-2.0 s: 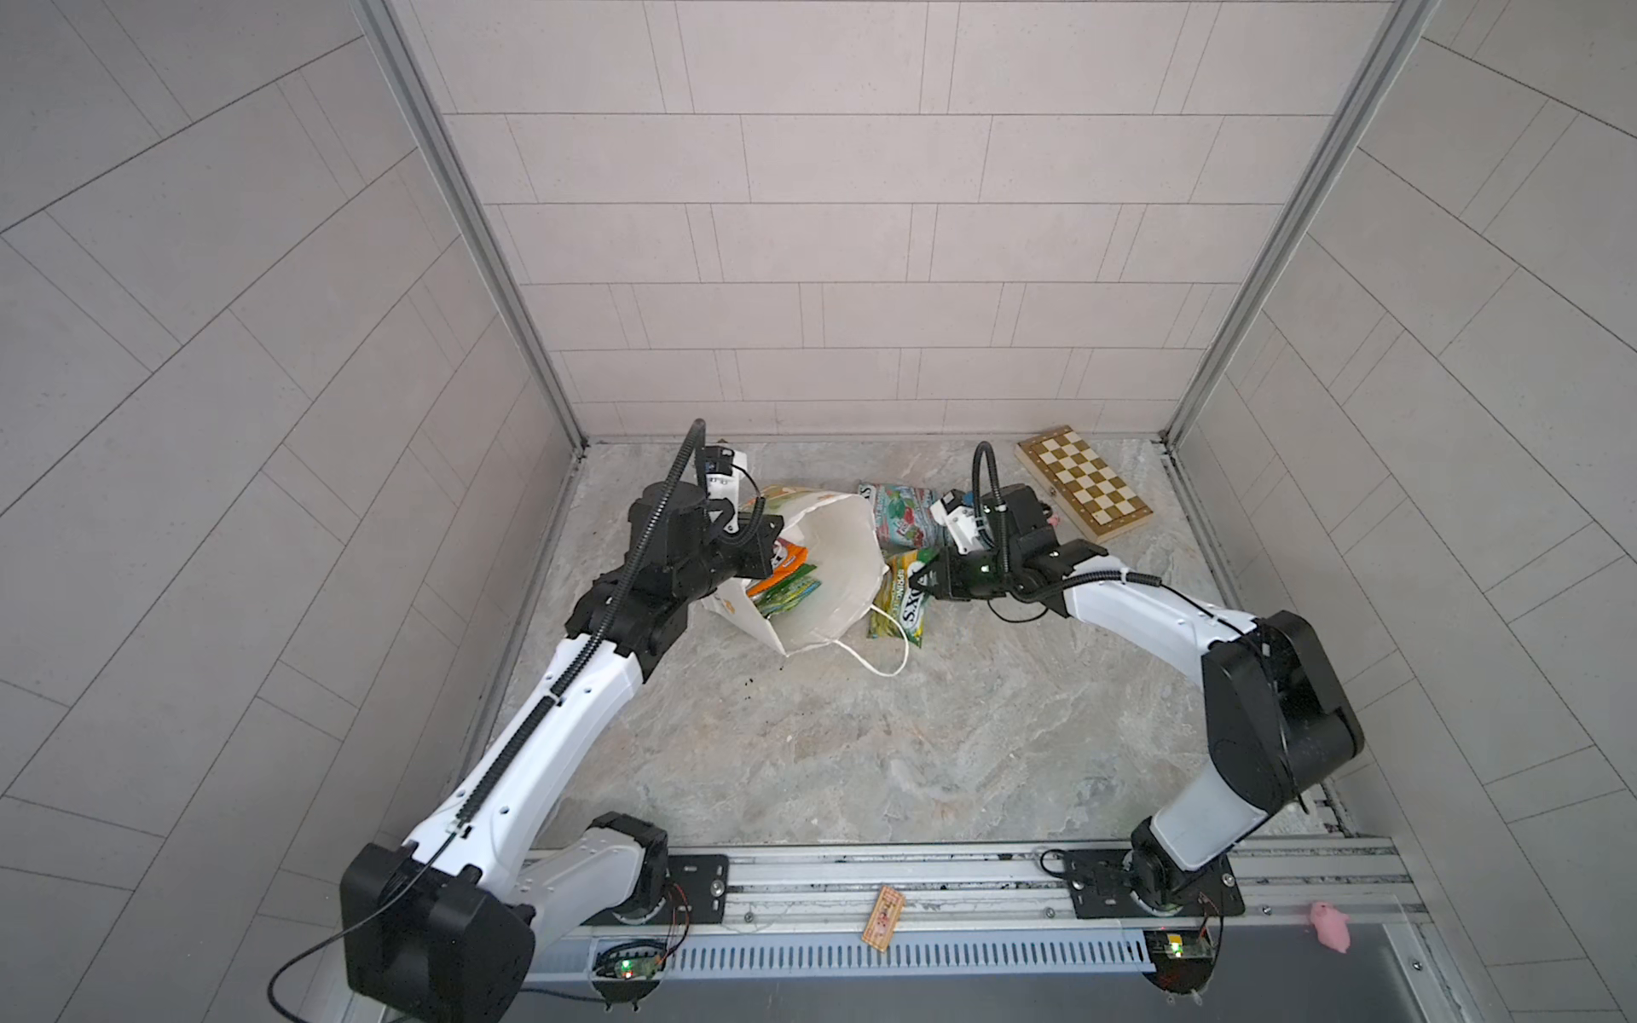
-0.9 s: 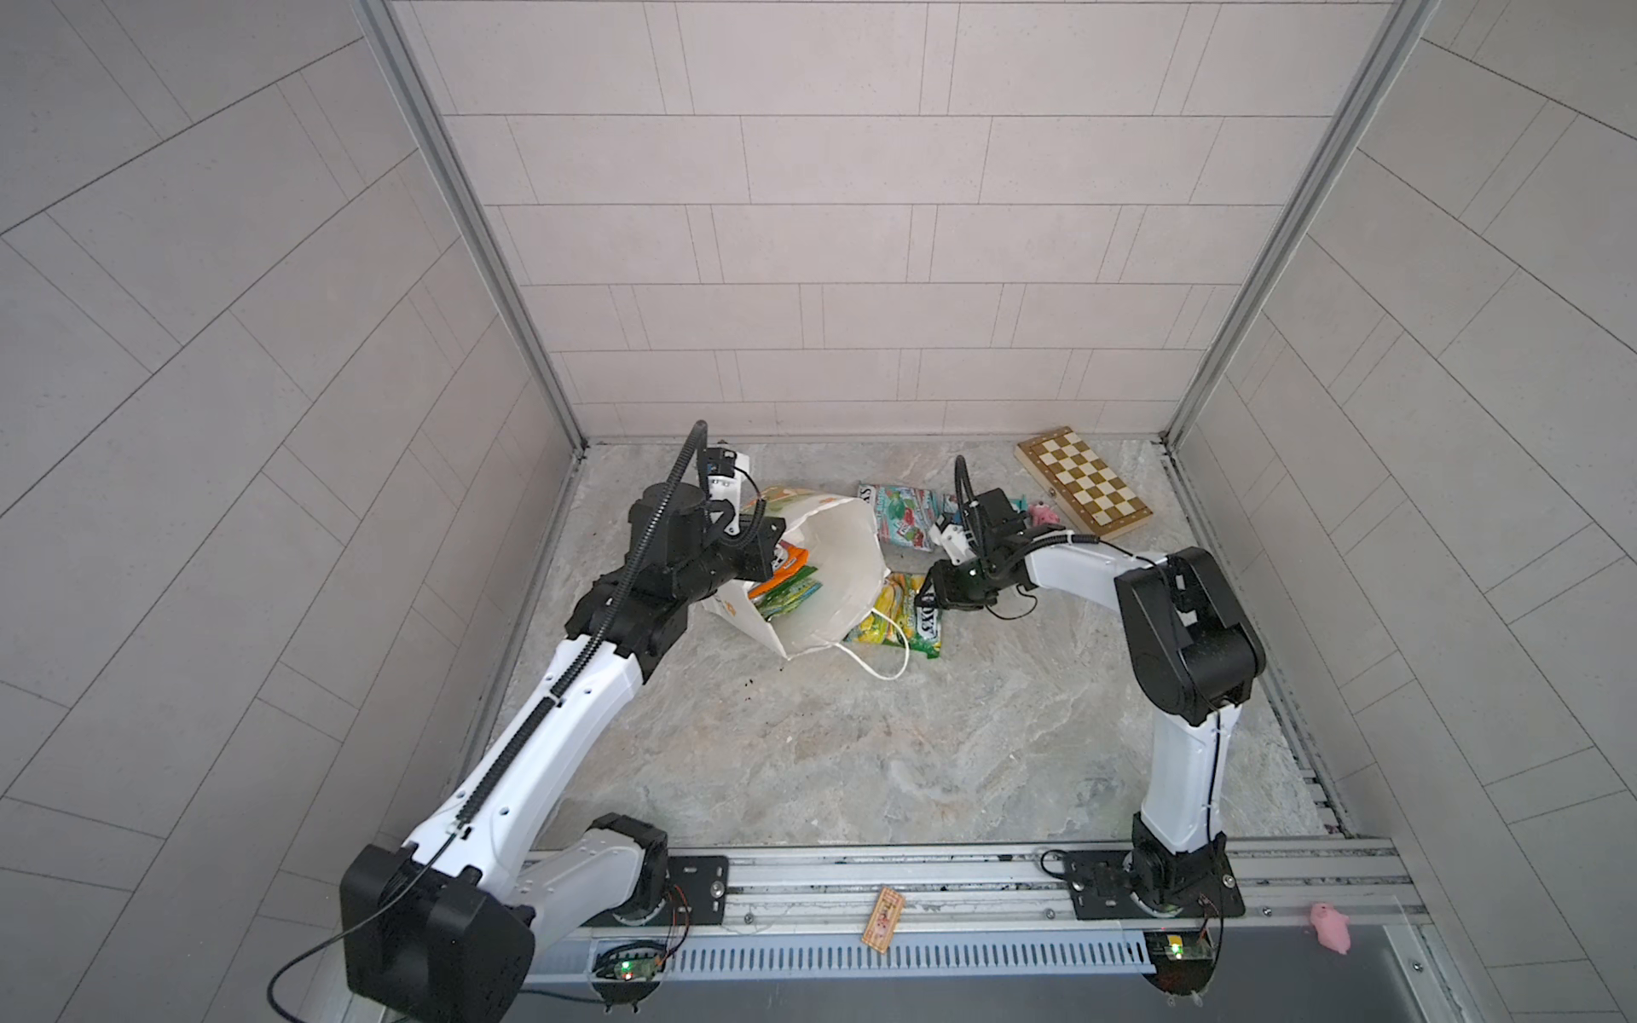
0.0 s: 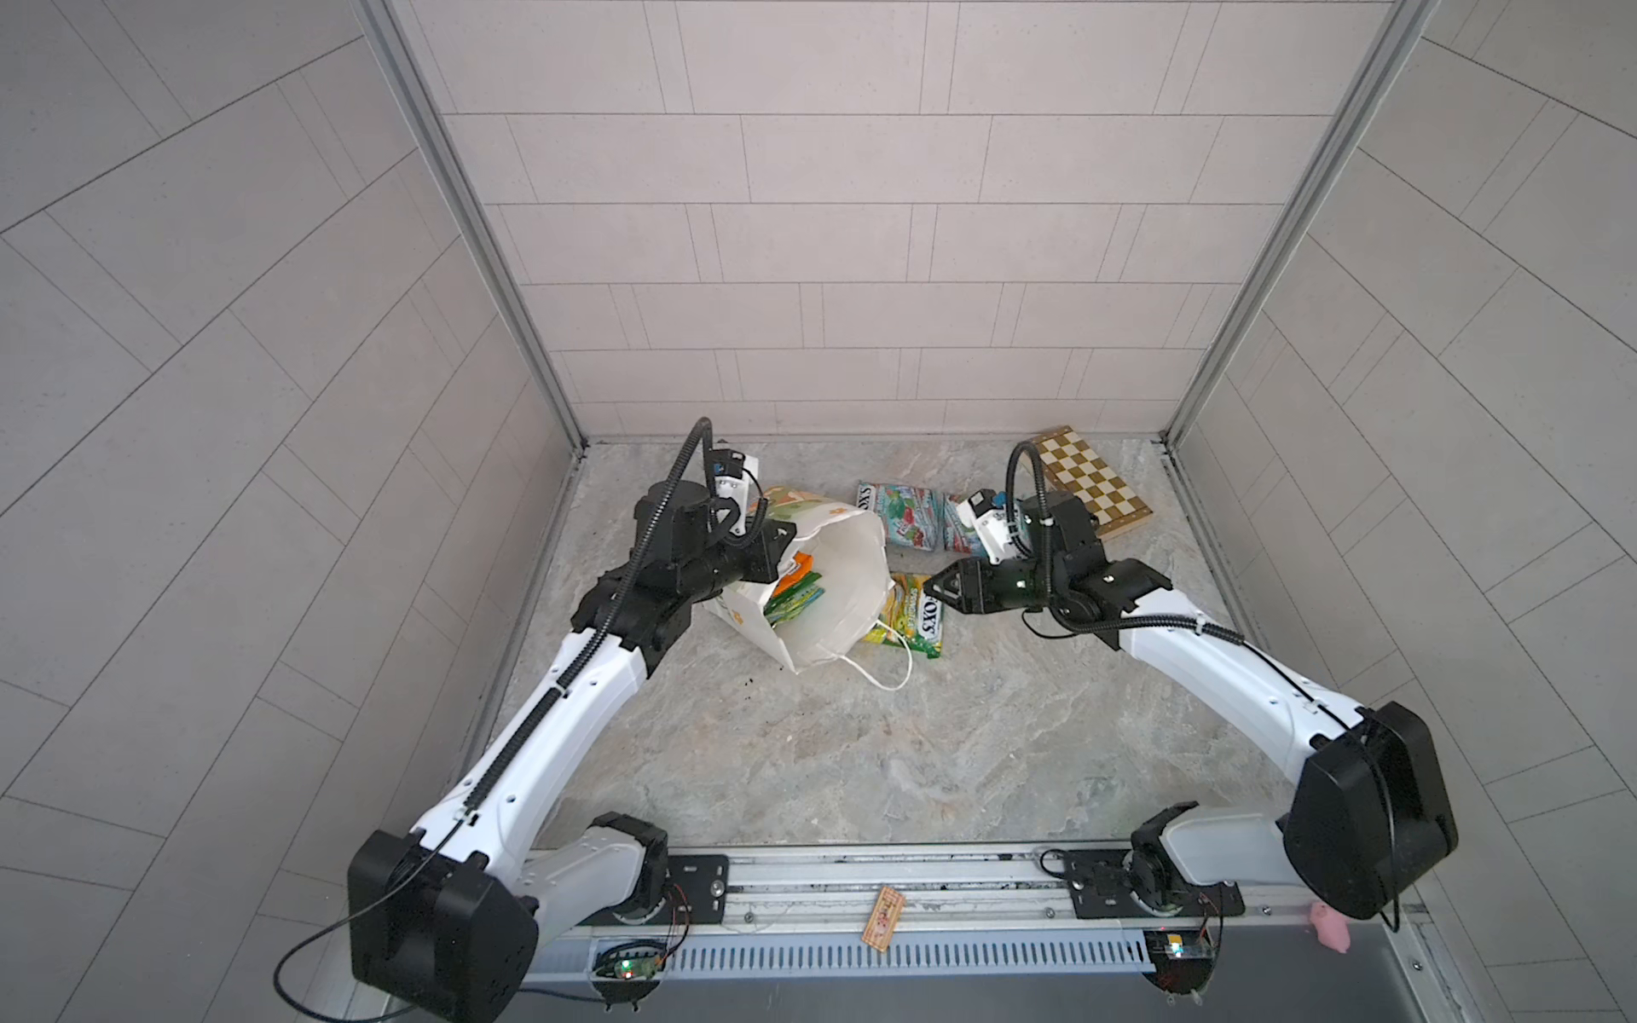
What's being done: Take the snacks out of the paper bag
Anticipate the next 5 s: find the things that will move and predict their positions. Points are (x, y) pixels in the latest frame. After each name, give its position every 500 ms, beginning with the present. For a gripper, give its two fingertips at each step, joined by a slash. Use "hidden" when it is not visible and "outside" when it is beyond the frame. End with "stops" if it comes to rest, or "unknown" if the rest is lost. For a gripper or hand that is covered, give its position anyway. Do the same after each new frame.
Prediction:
right gripper: (923, 581)/(926, 596) (851, 618)/(857, 633) (788, 621)/(795, 637) (783, 588)/(791, 606) (787, 572)/(794, 592) (787, 565)/(794, 585) (780, 560)/(785, 581) (770, 558)/(773, 573) (780, 570)/(783, 578) (790, 568)/(793, 575) (808, 565)/(811, 573)

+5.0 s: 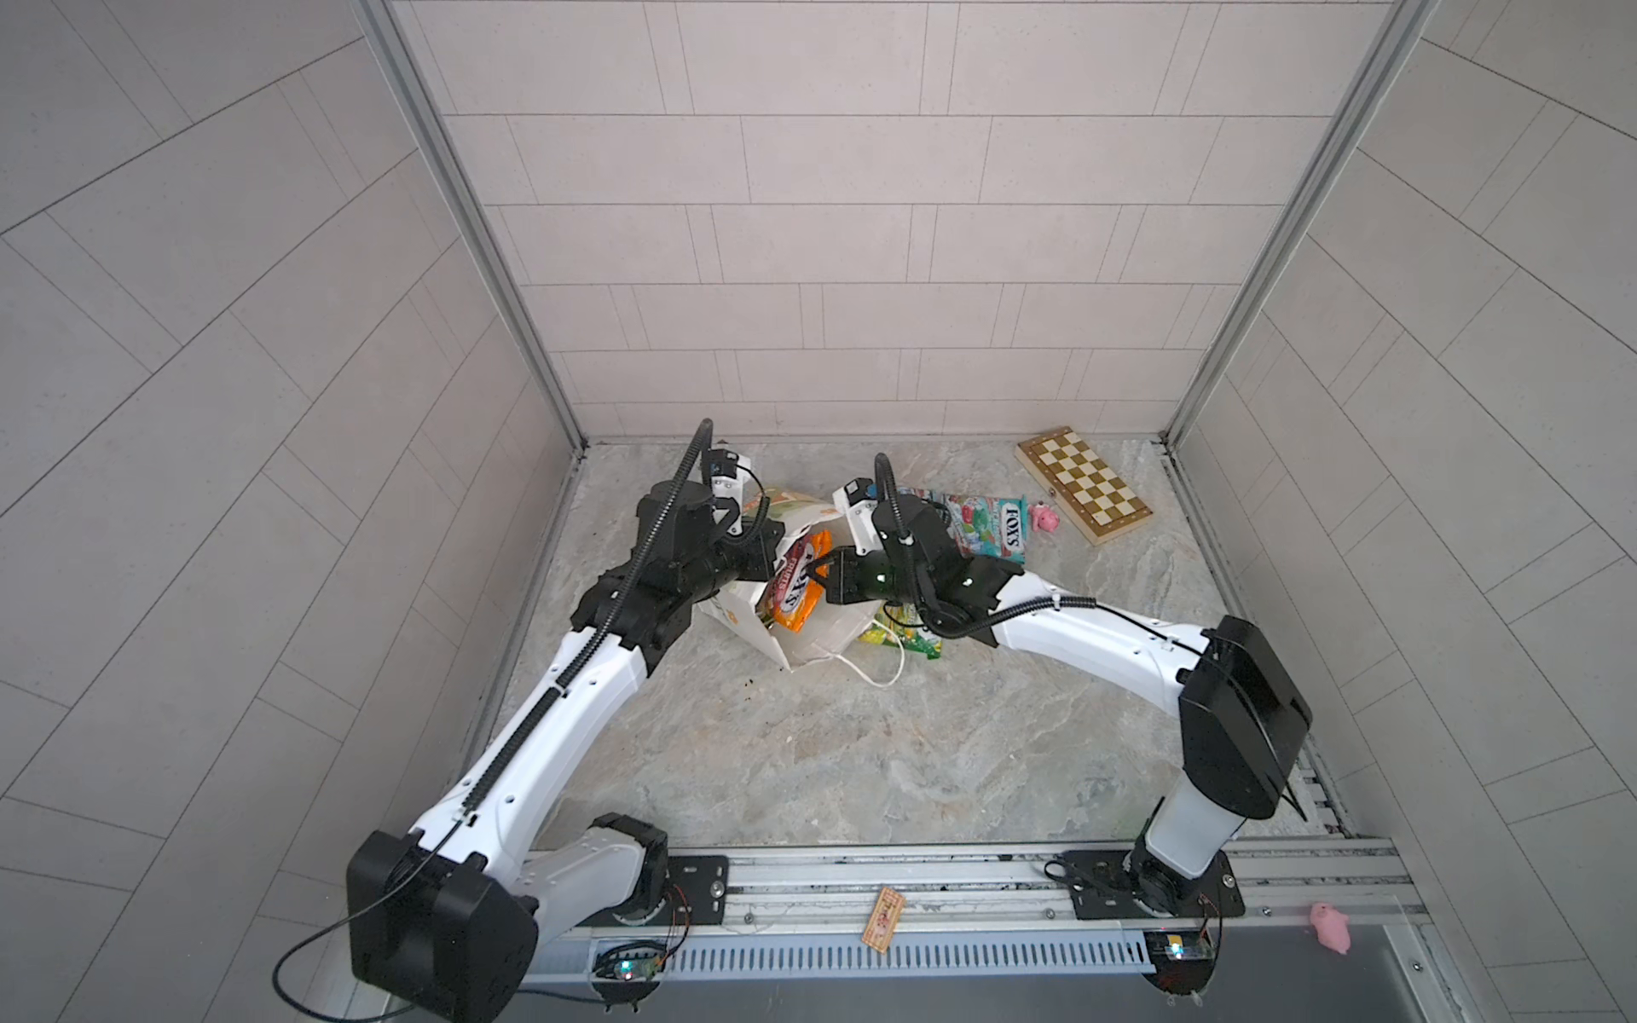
orange candy packet: (798, 581) (841, 588) (930, 567) (1015, 594) (990, 605) (986, 613) (997, 617) stops
right gripper: (808, 565)/(811, 573) (839, 570)/(842, 578) (932, 546)/(935, 554) (1013, 578)/(1015, 586) (992, 585)/(994, 593) (994, 589)/(997, 596) (1013, 595)/(1015, 603) (1027, 596)/(1030, 604) (1021, 584)/(1026, 592) (1007, 575)/(1014, 588) (945, 585)/(951, 600)

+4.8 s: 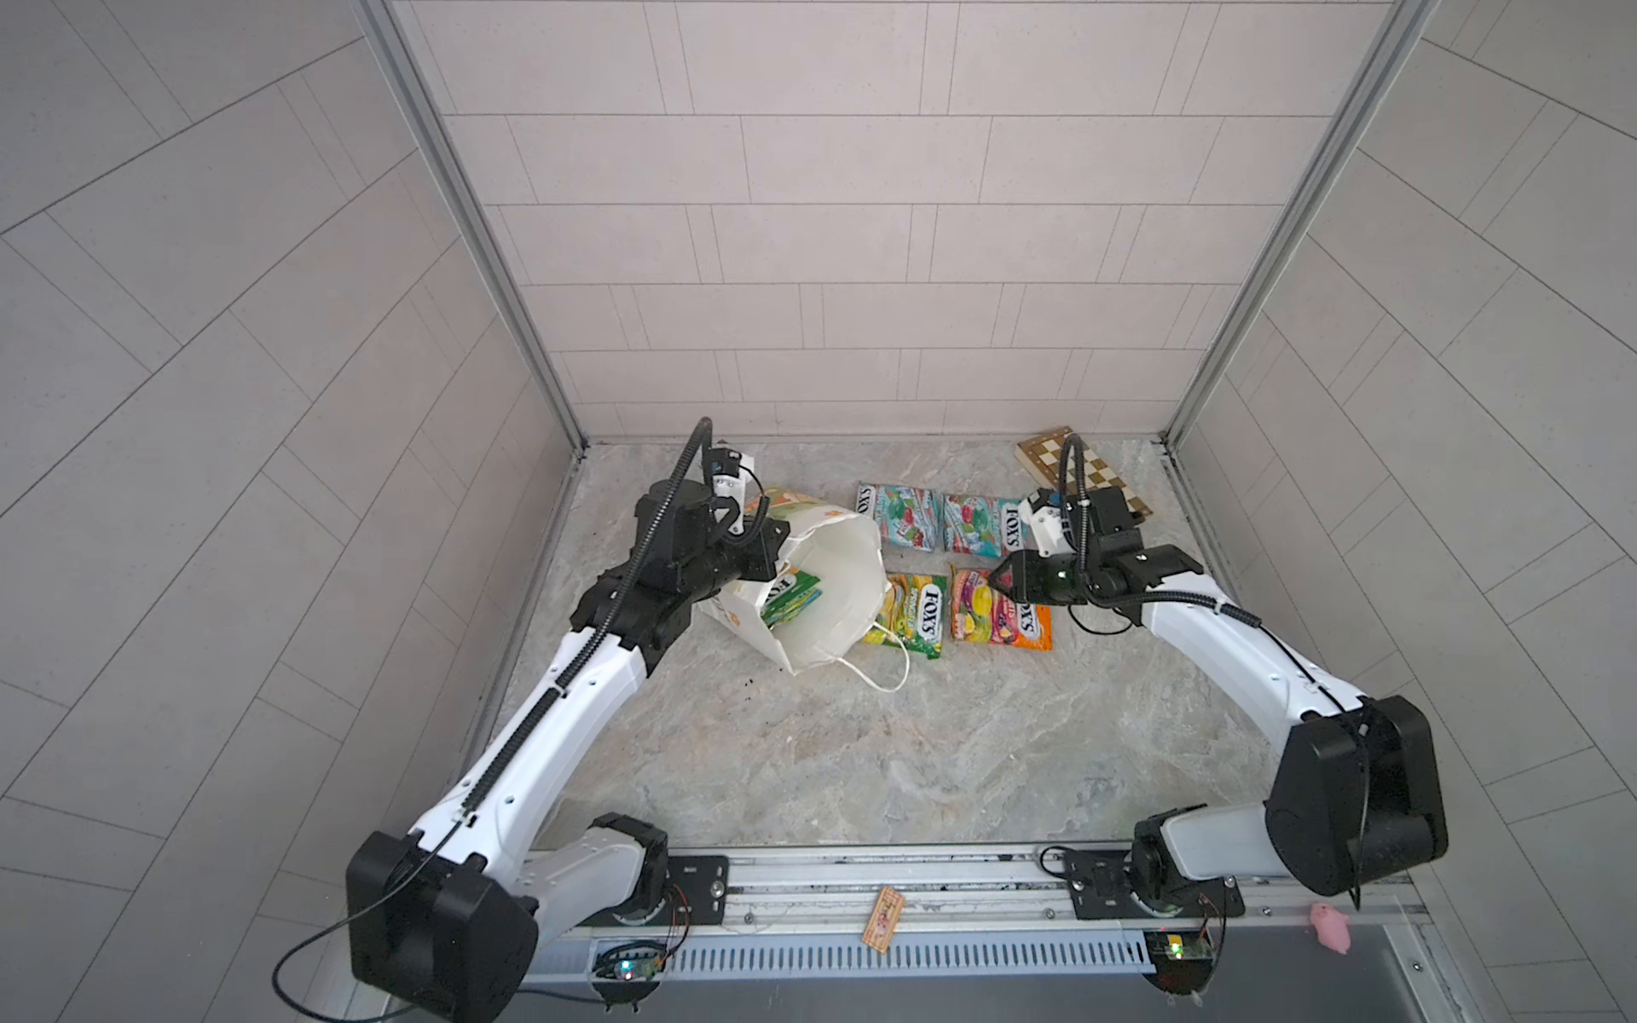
yellow-green candy packet: (788, 593) (790, 596) (790, 596) (787, 594) (781, 590) hidden hidden (780, 586) (789, 586) (855, 595) (1000, 636)
right gripper: (985, 573)/(990, 588) (864, 609)/(872, 624) (819, 620)/(827, 635) (791, 606)/(799, 621) (781, 584)/(788, 601) (771, 575)/(778, 593) (766, 571)/(769, 586) (774, 575)/(777, 585) (791, 570)/(793, 577) (846, 579)/(849, 587) (987, 623)/(990, 630)

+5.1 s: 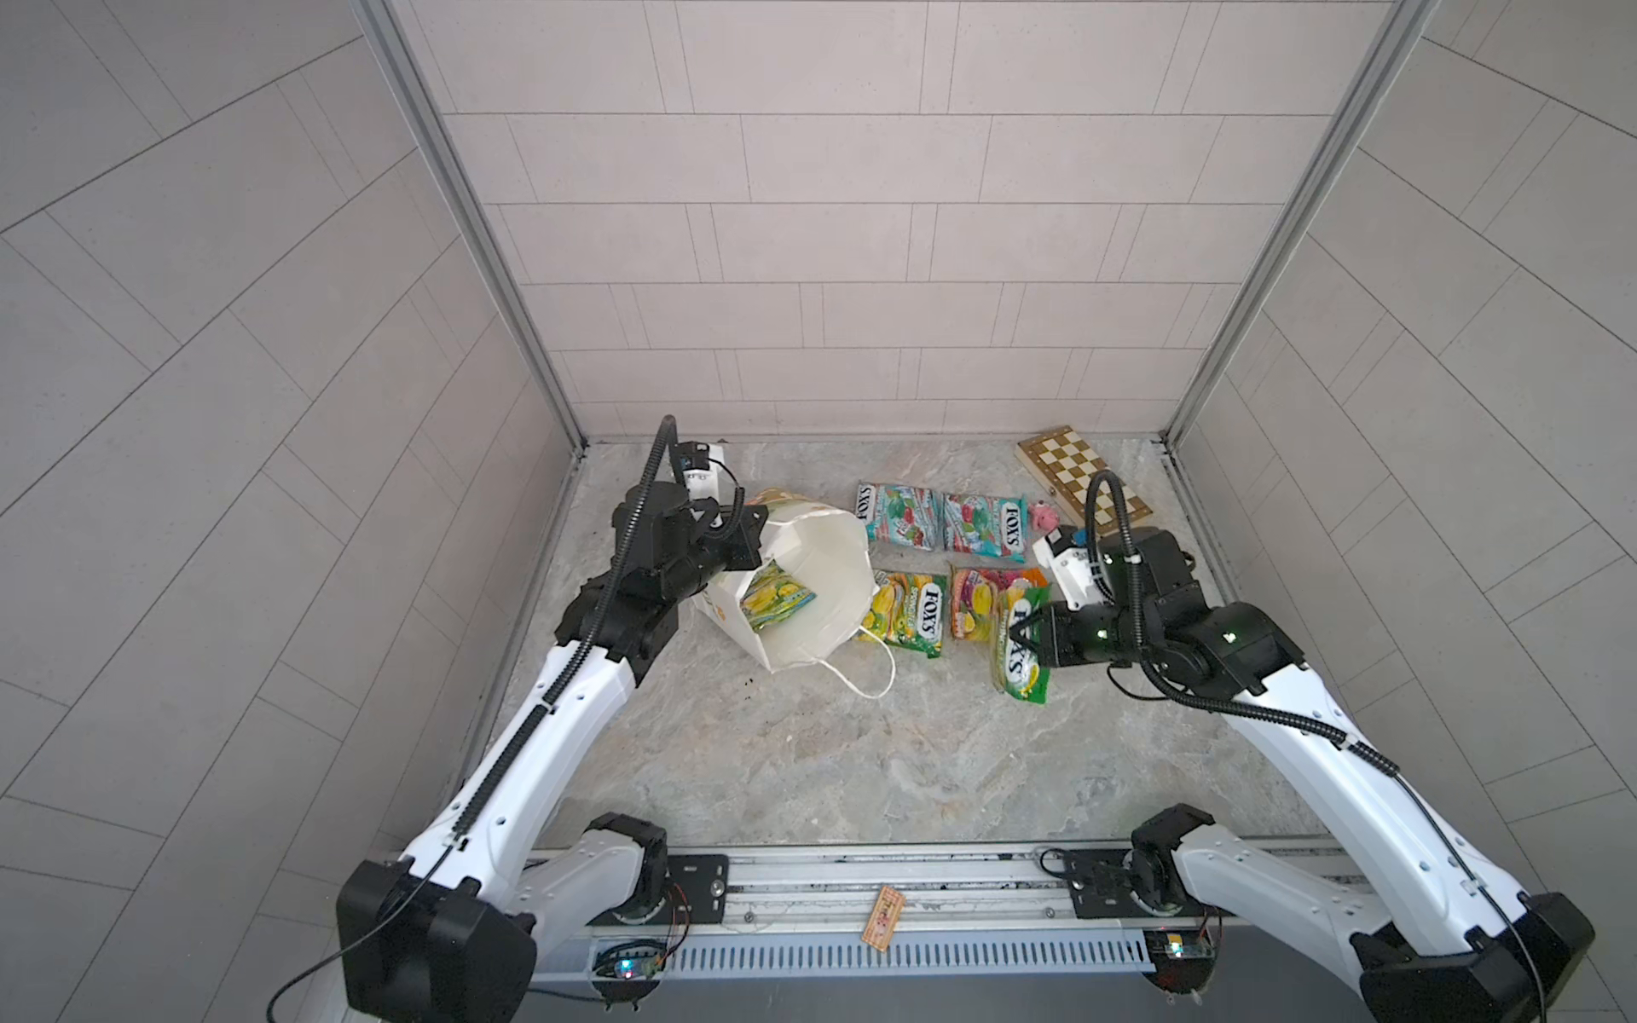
yellow-green candy packet: (1021, 642) (1010, 671) (1000, 701) stops
right gripper: (1008, 629)/(1010, 637) (1003, 653)/(1006, 660) (999, 677)/(1001, 684) (1015, 691)/(1021, 698) (1028, 670)/(1035, 682) (945, 665)/(952, 680) (841, 658)/(848, 673) (802, 638)/(810, 651) (808, 600)/(816, 613) (788, 612)/(796, 625) (774, 599)/(780, 615)

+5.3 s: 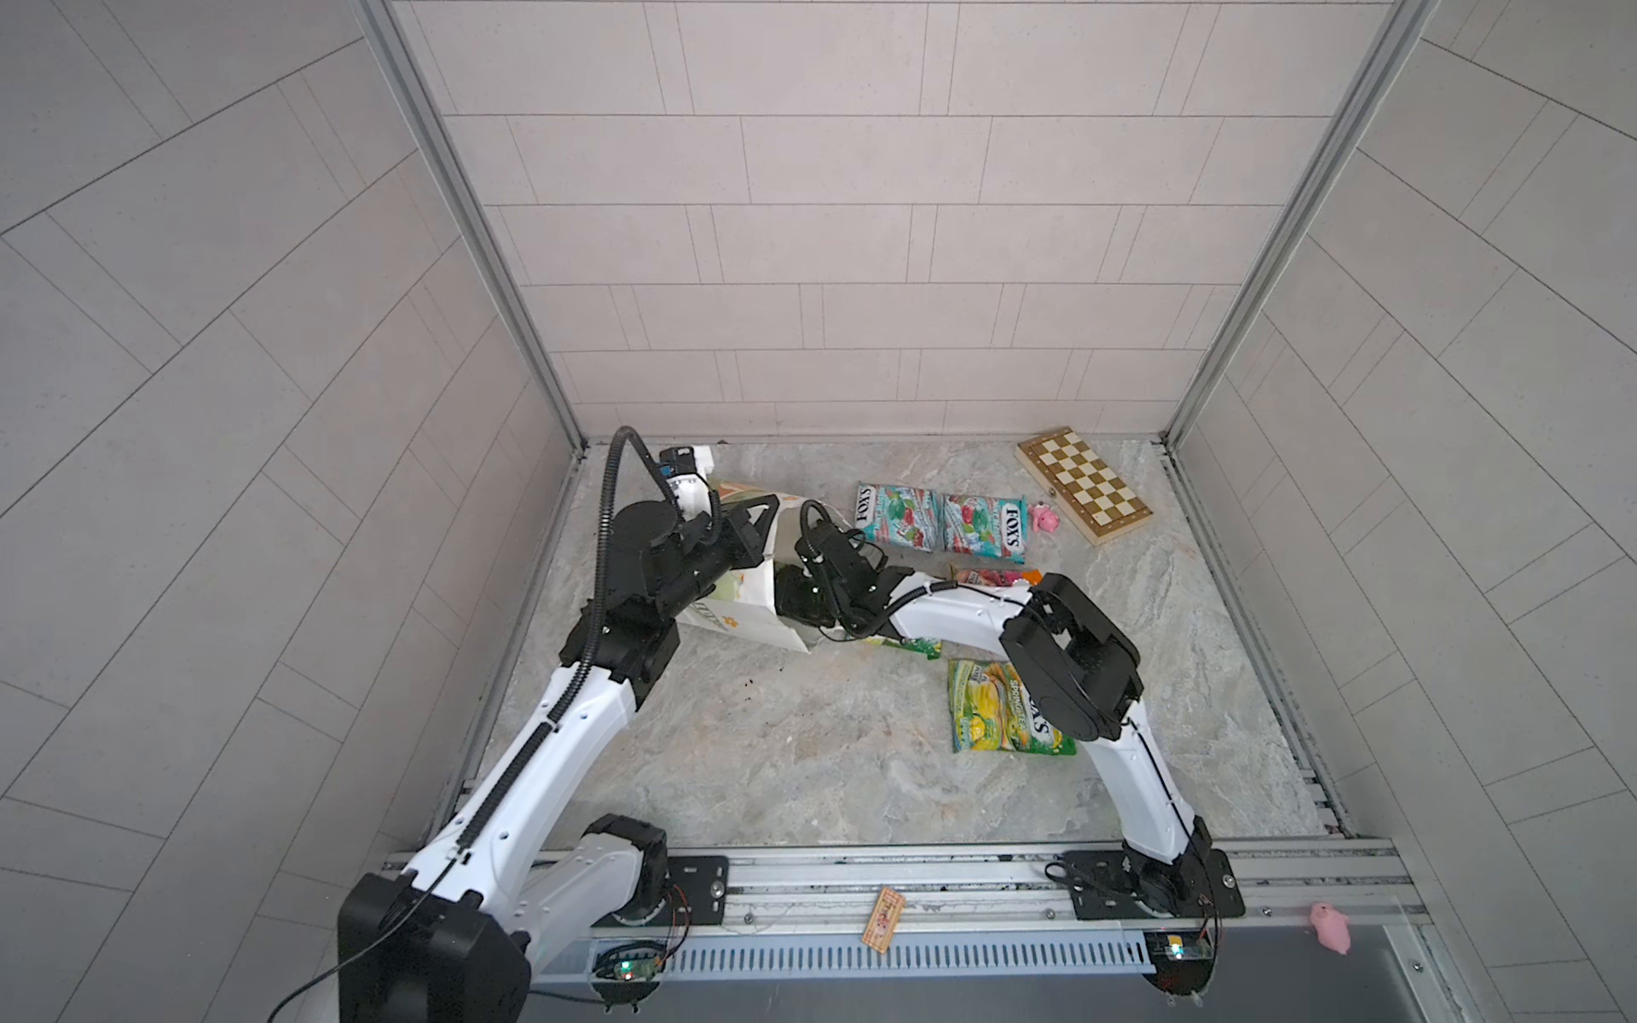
yellow-green candy packet: hidden hidden hidden (770, 586) (782, 582) (804, 574) (839, 568) (936, 588) (938, 644) (923, 684) (883, 701)
right gripper: (765, 591)/(770, 609) (764, 587)/(766, 601) (768, 584)/(771, 595) (773, 581)/(775, 588) (791, 574)/(794, 582) (812, 567)/(814, 574) (849, 560)/(852, 568) (939, 583)/(941, 591) (942, 634)/(944, 642) (929, 670)/(932, 678) (893, 683)/(895, 691)

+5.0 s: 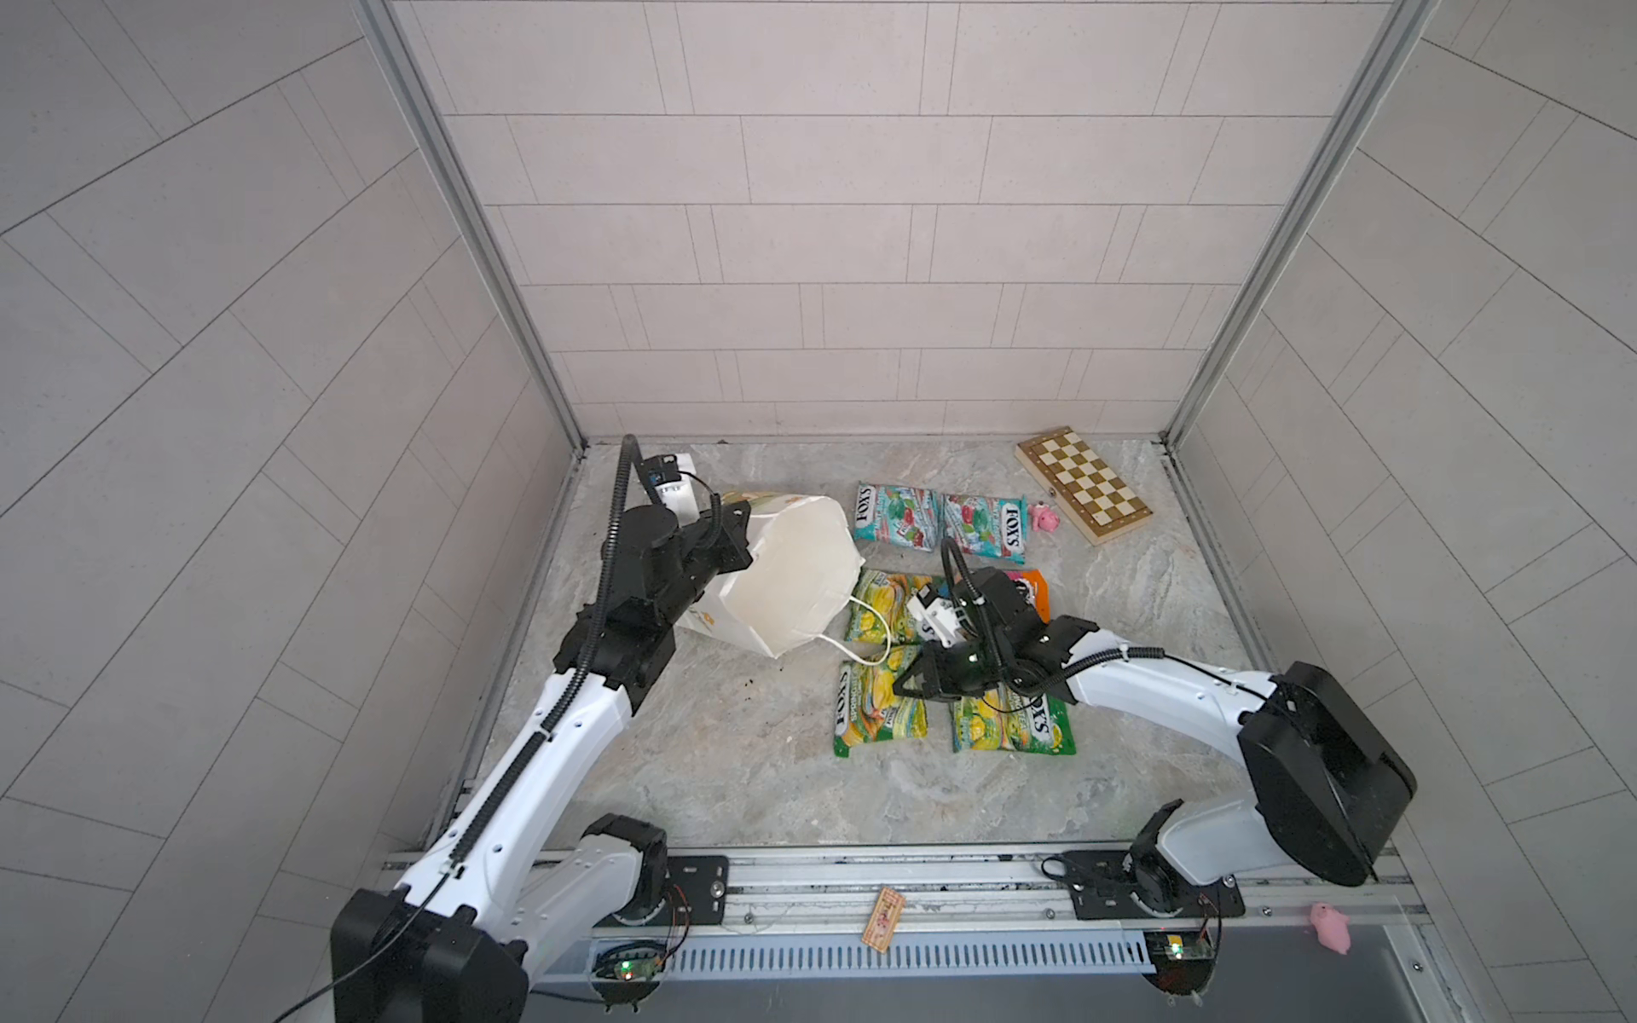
white paper bag: (773, 573) (773, 573) (773, 574) (776, 575) (793, 575) (798, 571) (784, 559) (770, 547) (759, 540) stops
left gripper: (752, 501)/(752, 511) (752, 501)/(752, 511) (753, 501)/(753, 511) (759, 497)/(759, 507) (780, 474)/(780, 484) (780, 460)/(780, 471) (748, 460)/(749, 471) (715, 460)/(717, 471) (697, 456)/(700, 471) (680, 488)/(686, 507) (642, 565)/(652, 581)
right gripper: (893, 683)/(895, 691) (900, 691)/(905, 701) (910, 686)/(917, 699) (928, 679)/(935, 694) (975, 657)/(980, 674) (1004, 645)/(1009, 663) (1007, 647)/(1014, 665) (1011, 649)/(1018, 666) (1020, 648)/(1028, 665) (1055, 642)/(1062, 660) (1102, 637)/(1108, 655)

